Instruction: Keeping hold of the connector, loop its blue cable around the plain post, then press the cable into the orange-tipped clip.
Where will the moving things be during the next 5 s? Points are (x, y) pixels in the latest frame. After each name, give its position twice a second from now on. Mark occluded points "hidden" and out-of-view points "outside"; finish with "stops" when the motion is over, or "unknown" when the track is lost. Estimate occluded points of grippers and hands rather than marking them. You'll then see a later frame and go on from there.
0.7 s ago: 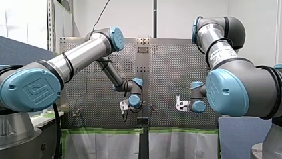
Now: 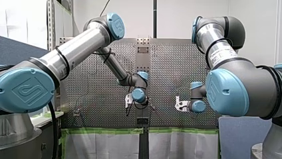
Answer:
thin blue cable with connector: (111, 96) (113, 97) (115, 97) (117, 97) (117, 97) (117, 97) (116, 97) (116, 97) (114, 95) (113, 93) (111, 92)
robot's left gripper: (146, 102) (142, 108) (150, 110) (153, 109) (152, 109) (151, 109) (148, 110) (147, 112) (145, 105) (146, 97) (143, 91)

